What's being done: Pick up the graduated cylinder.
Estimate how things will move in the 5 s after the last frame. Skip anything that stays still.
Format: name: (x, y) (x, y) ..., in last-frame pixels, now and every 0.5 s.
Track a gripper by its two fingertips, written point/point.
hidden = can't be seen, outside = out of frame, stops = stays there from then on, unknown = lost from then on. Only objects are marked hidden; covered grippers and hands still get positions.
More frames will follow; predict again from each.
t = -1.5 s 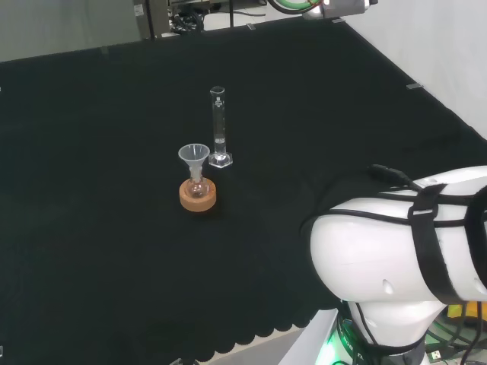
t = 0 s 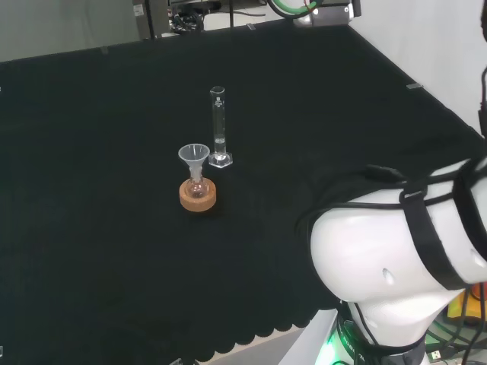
robot gripper: outside outside (239, 25)/(245, 9) (247, 51)/(250, 23) (255, 52)/(256, 23) (252, 84)/(254, 56) (249, 104)/(250, 76) (243, 114)/(243, 84) (233, 124)/(231, 95) (225, 130)/(222, 101) (218, 135)/(215, 106)

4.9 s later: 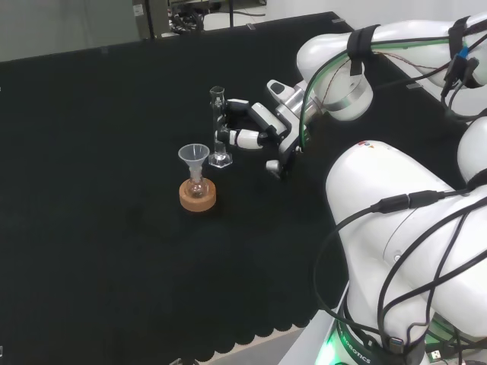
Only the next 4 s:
clear glass graduated cylinder: (219, 128) (219, 128) (219, 128) (219, 128) (222, 125) (225, 123) (234, 110) (247, 113) (254, 129)
robot gripper: (218, 135)/(215, 106) (217, 135)/(213, 106) (215, 135)/(211, 107) (213, 135)/(209, 108) (215, 131)/(212, 110) (217, 127)/(214, 111) (225, 115)/(223, 100) (238, 119)/(234, 103) (247, 135)/(241, 120)

